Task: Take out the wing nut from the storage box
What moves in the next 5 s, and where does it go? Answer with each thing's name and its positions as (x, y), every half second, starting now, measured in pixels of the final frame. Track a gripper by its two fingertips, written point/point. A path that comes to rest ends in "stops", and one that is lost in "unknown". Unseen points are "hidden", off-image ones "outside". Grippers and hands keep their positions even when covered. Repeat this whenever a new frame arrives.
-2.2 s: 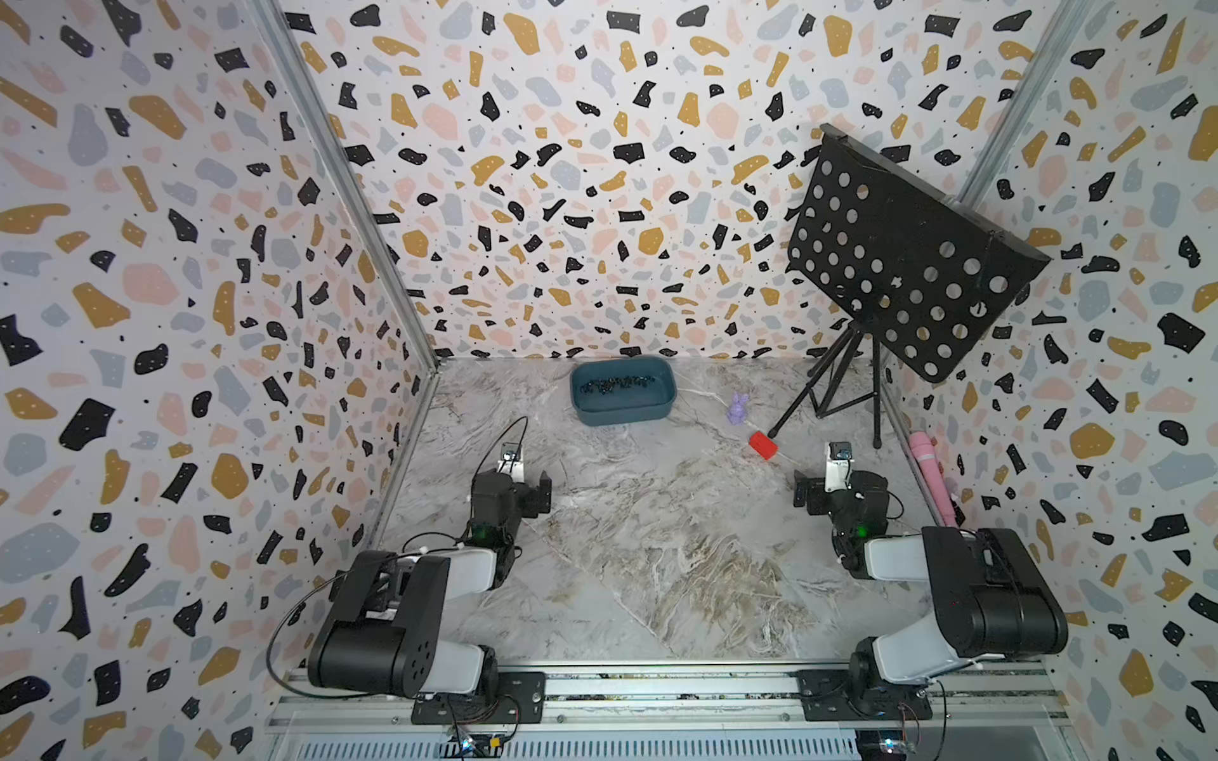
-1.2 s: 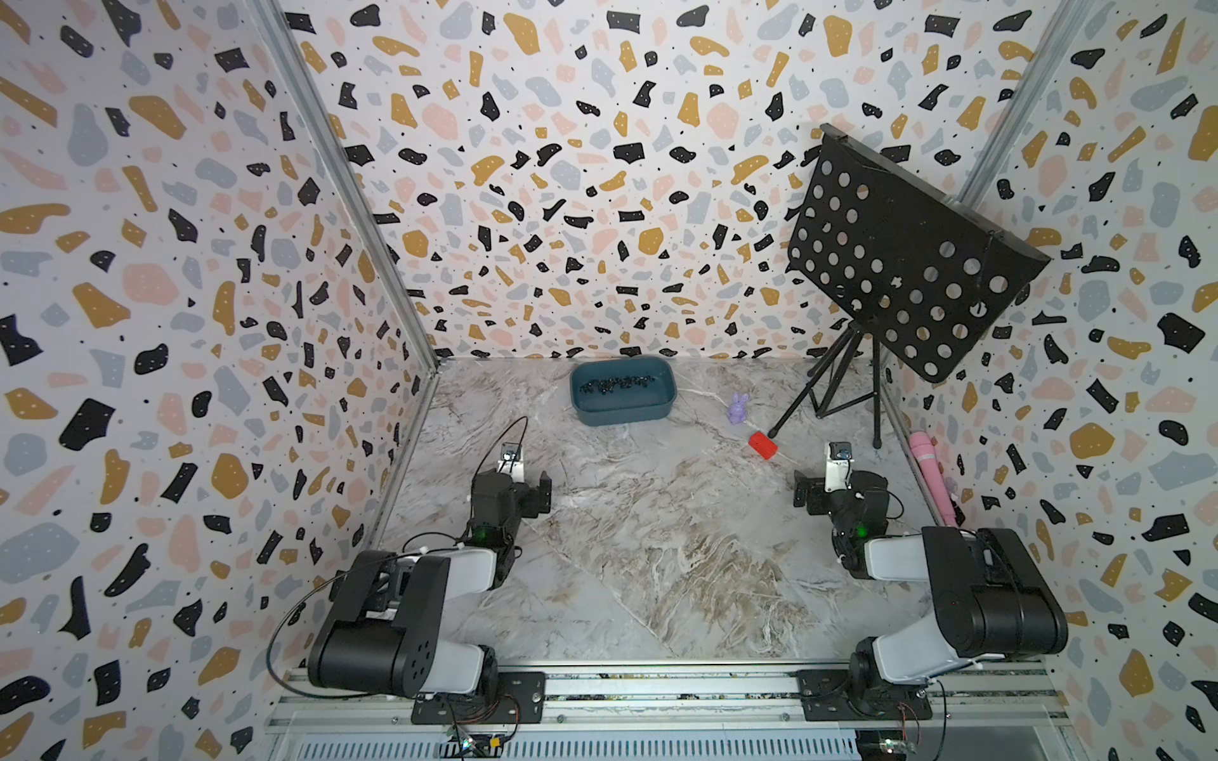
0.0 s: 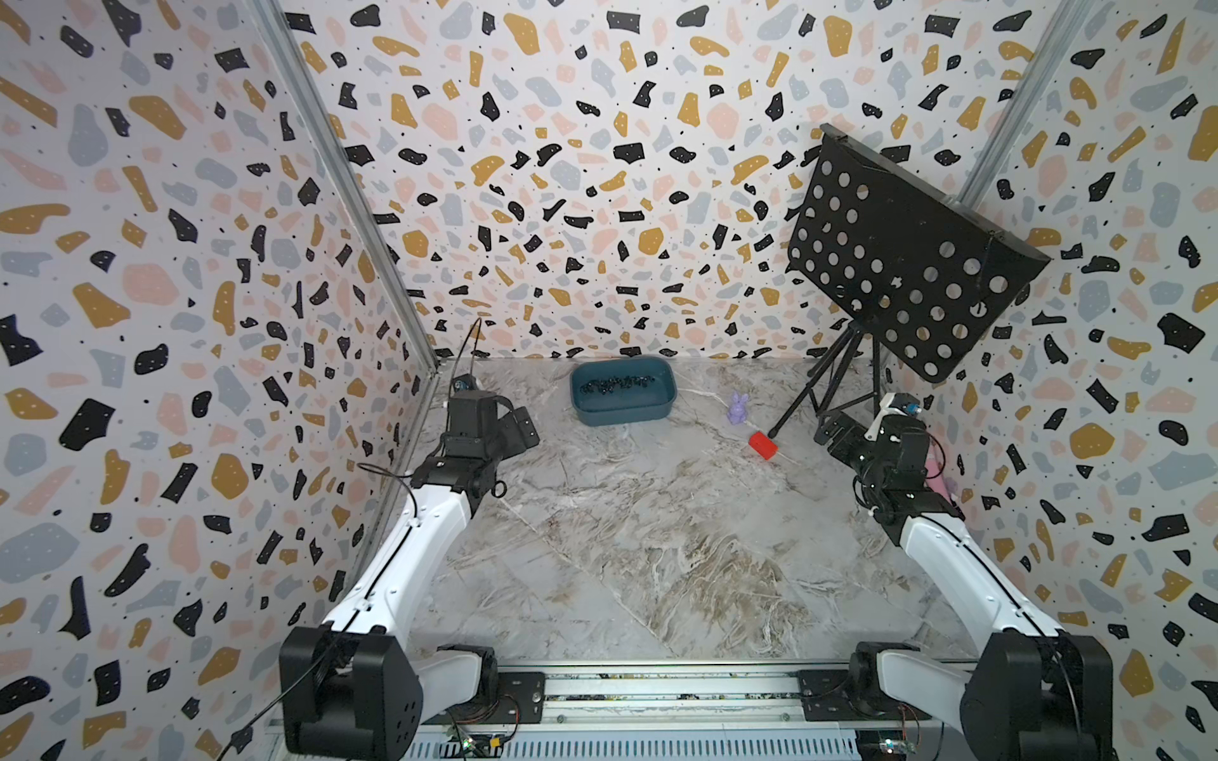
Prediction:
teal storage box: (622, 390) (622, 390) (622, 390) (622, 394) (621, 419) (632, 463) (647, 460) (652, 452) stops
black wing nut: (639, 382) (639, 382) (639, 382) (639, 387) (639, 412) (653, 457) (668, 453) (673, 443) stops
black wing nut: (643, 382) (643, 382) (643, 382) (643, 387) (643, 412) (657, 457) (672, 453) (677, 443) stops
left gripper: (525, 409)/(539, 439) (561, 382)/(569, 409) (570, 391)/(580, 396) (570, 401)/(582, 396) (563, 424)/(576, 419) (567, 468)/(580, 461) (587, 465)/(600, 458) (595, 460)/(608, 454) (599, 460)/(615, 453) (602, 432)/(610, 450) (598, 427)/(602, 462)
right gripper: (830, 413)/(816, 439) (773, 422)/(763, 447) (756, 424)/(749, 451) (747, 426)/(742, 455) (745, 426)/(740, 457) (746, 432)/(740, 462) (745, 437)/(740, 468) (739, 445)/(736, 476) (734, 450)/(733, 482) (727, 446)/(728, 478) (704, 429)/(707, 458)

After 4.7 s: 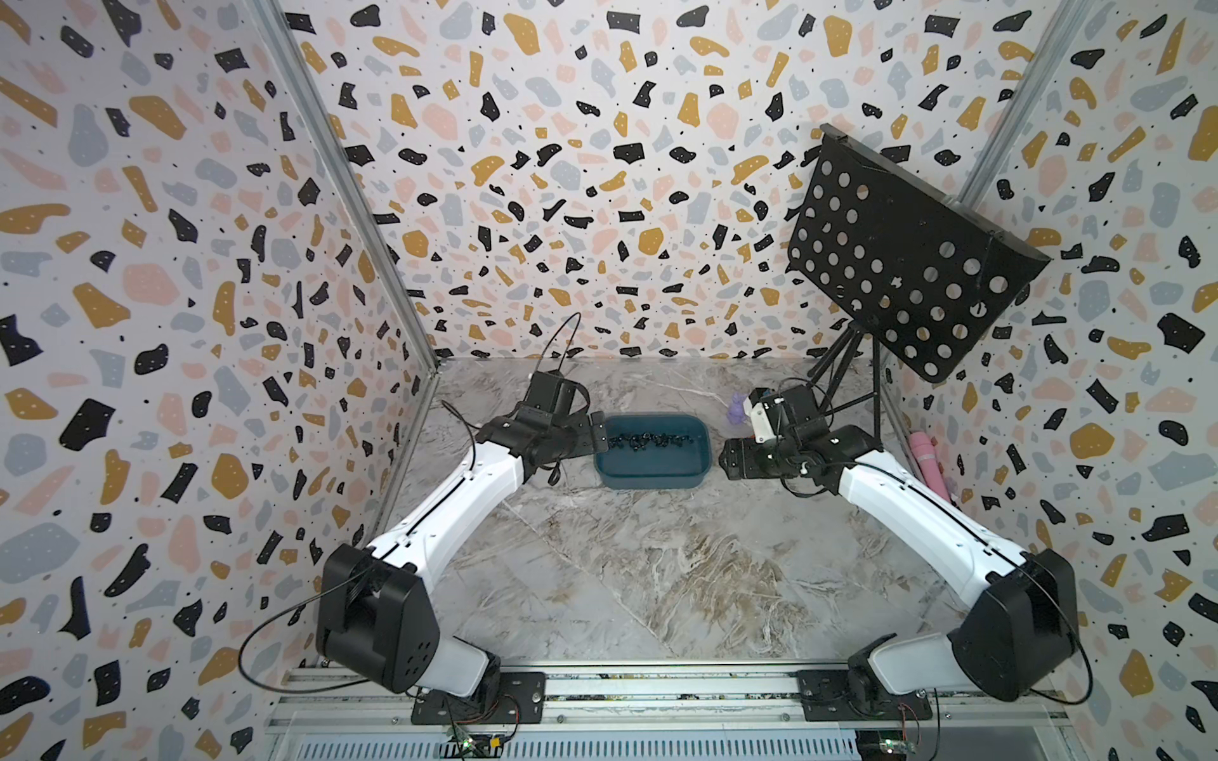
black wing nut: (674, 441) (674, 441) hidden hidden hidden hidden hidden (678, 445) (670, 455) (657, 472) (656, 475)
black wing nut: (678, 441) (678, 441) hidden hidden hidden hidden hidden (678, 449) (670, 459) (657, 476) (656, 479)
left gripper: (603, 417)/(607, 449) (594, 434)/(598, 470) (592, 438)/(596, 474) (590, 439)/(596, 476) (588, 439)/(594, 476) (586, 439)/(592, 476) (588, 439)/(593, 474) (589, 438)/(593, 473) (604, 442)/(606, 475) (630, 452)/(629, 481) (646, 466)/(641, 487)
right gripper: (723, 443)/(725, 476) (691, 420)/(695, 447) (672, 430)/(684, 445) (660, 438)/(678, 445) (664, 441)/(678, 445) (670, 441)/(678, 445) (672, 441)/(678, 447) (675, 440)/(679, 448) (668, 450)/(671, 459) (657, 468)/(658, 476) (656, 471)/(657, 479)

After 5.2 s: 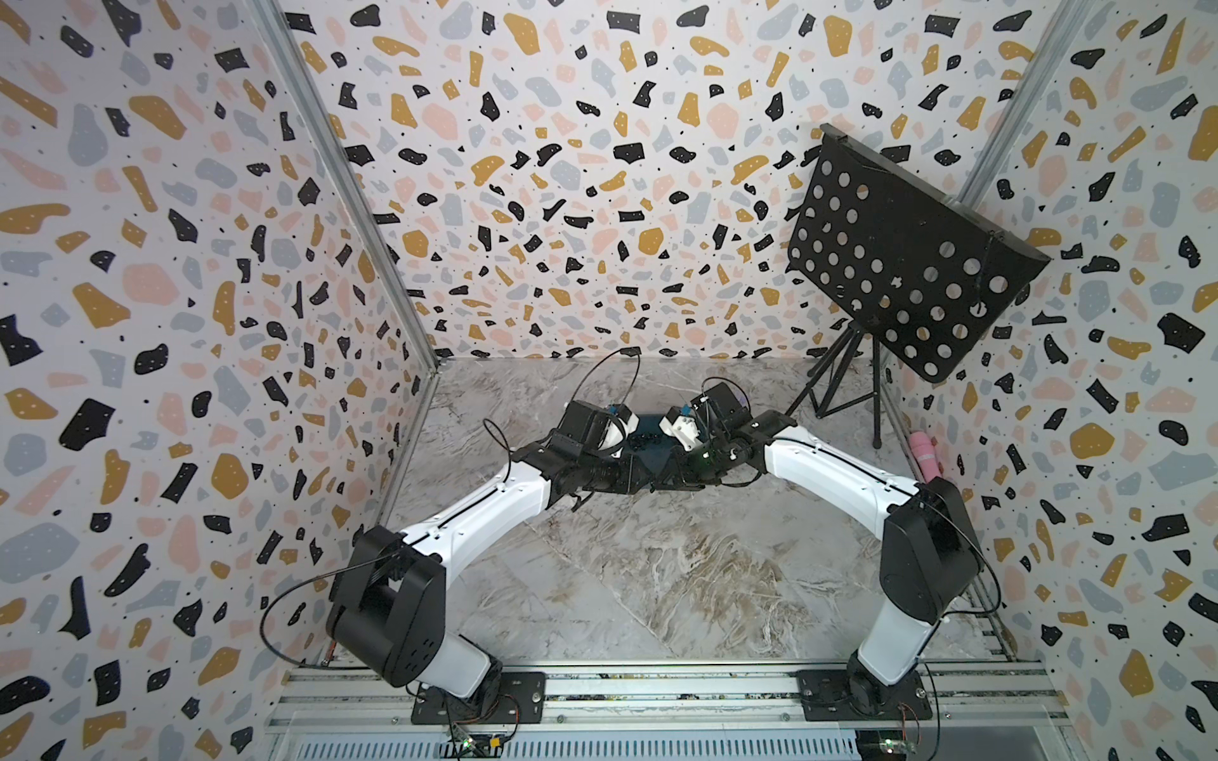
black wing nut: (655, 476) (653, 479) (653, 479) (651, 479) (632, 491) (612, 504) (590, 527) (582, 533) (582, 533) hidden hidden
black wing nut: (655, 479) (653, 483) (653, 483) (653, 483) (666, 534) (678, 578) stops
left gripper: (651, 470)/(643, 489) (651, 472)/(643, 489) (651, 474)/(645, 489) (651, 478)/(647, 485) (632, 487)/(629, 495) (614, 498)/(610, 507) (594, 523)/(586, 527) (588, 531)/(579, 531) (604, 529)/(587, 533) (652, 544)/(641, 560) (681, 574)/(668, 593)
right gripper: (655, 472)/(657, 479) (653, 476)/(655, 483) (653, 476)/(655, 483) (653, 476)/(655, 487) (659, 484)/(663, 495) (665, 492)/(671, 503) (670, 497)/(678, 510) (674, 500)/(683, 516) (688, 512)/(697, 529) (720, 528)/(725, 556) (746, 531)/(746, 563)

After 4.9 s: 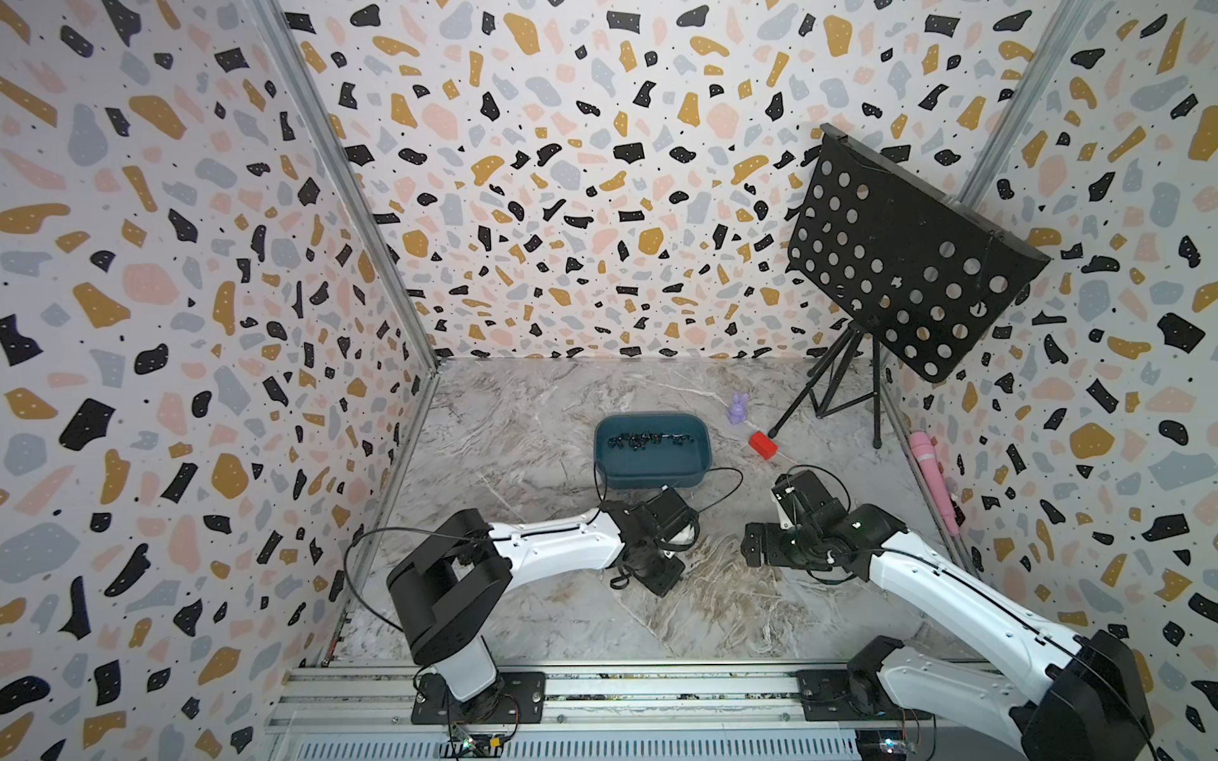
black wing nut: (678, 578) hidden hidden hidden (666, 537) (672, 529) (673, 523) (674, 520) (671, 522) (641, 538) (619, 538)
left gripper: (681, 575)/(668, 594) (681, 572)/(669, 588) (680, 569)/(671, 581) (670, 552)/(662, 561) (666, 531)/(662, 540) (672, 525)/(668, 535) (673, 519)/(670, 527) (674, 516)/(670, 525) (656, 500)/(648, 515) (611, 487)/(605, 512) (592, 491)/(594, 523)
right gripper: (746, 531)/(746, 563) (743, 531)/(744, 562) (741, 532)/(742, 562) (729, 531)/(735, 554) (687, 508)/(695, 519) (672, 506)/(679, 516) (670, 508)/(676, 517) (670, 508)/(676, 517) (667, 508)/(674, 519) (647, 512)/(658, 521) (649, 517)/(662, 525)

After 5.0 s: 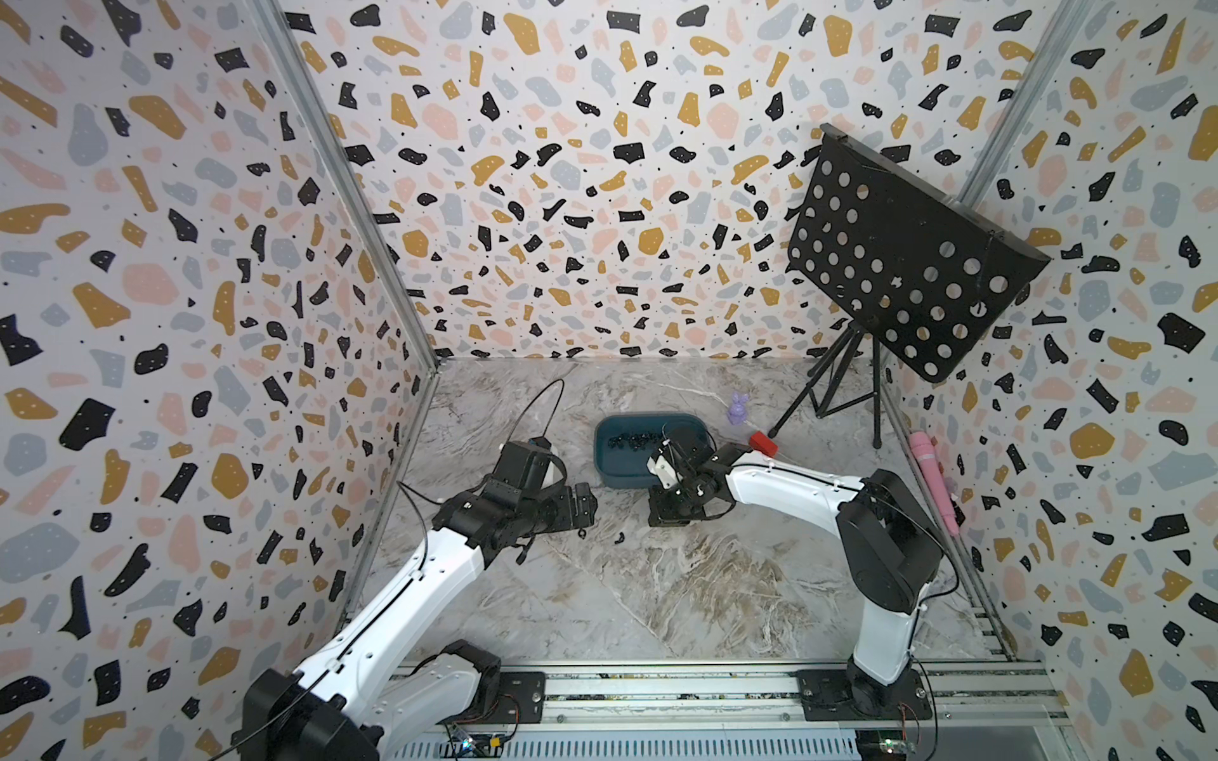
left gripper: (592, 491)/(594, 523) (588, 491)/(590, 527) (583, 493)/(586, 531) (582, 493)/(586, 531) (580, 491)/(583, 531) (575, 493)/(579, 533) (573, 493)/(579, 533) (573, 493)/(579, 533) (574, 494)/(579, 533) (595, 504)/(589, 530) (610, 511)/(601, 527)
right gripper: (649, 517)/(662, 525) (638, 525)/(653, 533) (620, 532)/(637, 536) (615, 531)/(630, 535) (614, 534)/(629, 538) (613, 538)/(624, 544) (613, 537)/(622, 543) (613, 537)/(619, 542) (623, 537)/(629, 542) (622, 523)/(624, 532) (616, 519)/(618, 529)

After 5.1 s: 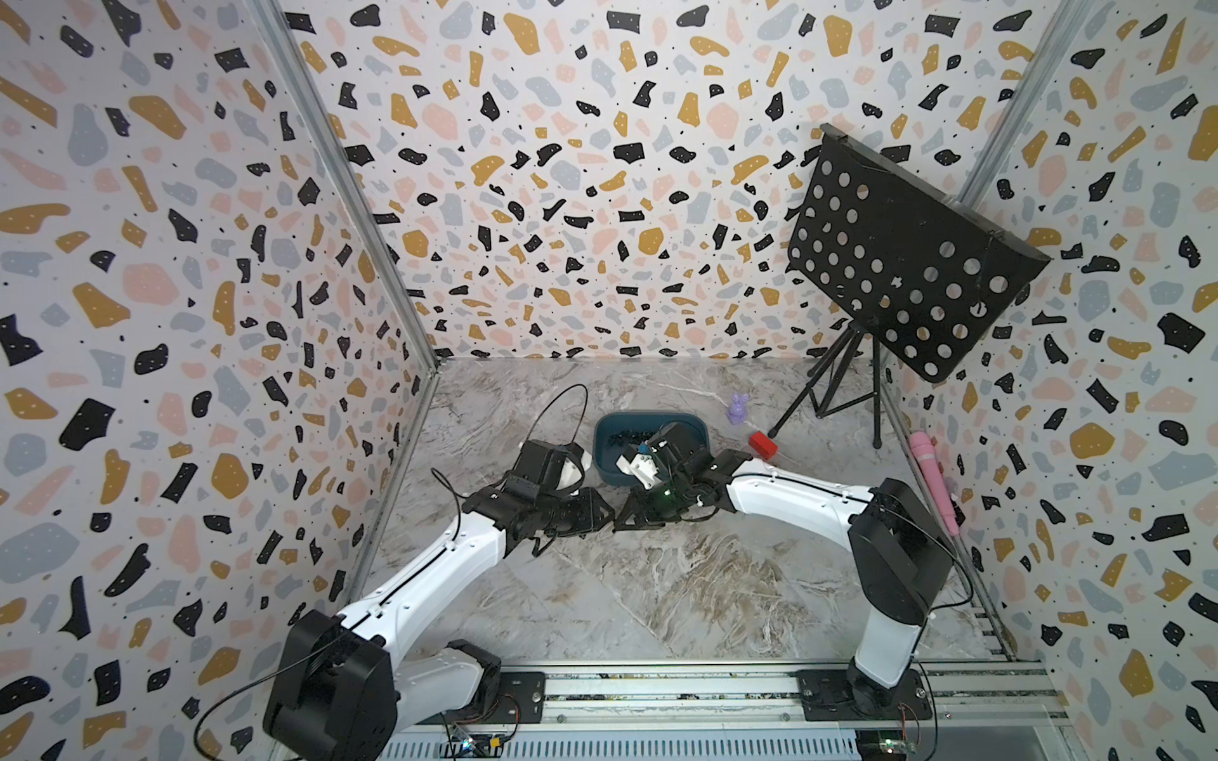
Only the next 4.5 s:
right gripper: (615, 519)/(617, 529) (613, 519)/(615, 528) (613, 519)/(615, 527) (615, 519)/(616, 529) (615, 520)/(617, 529) (615, 521)/(617, 531) (615, 521)/(617, 531) (617, 519)/(617, 531) (631, 510)/(631, 524) (652, 503)/(655, 520)

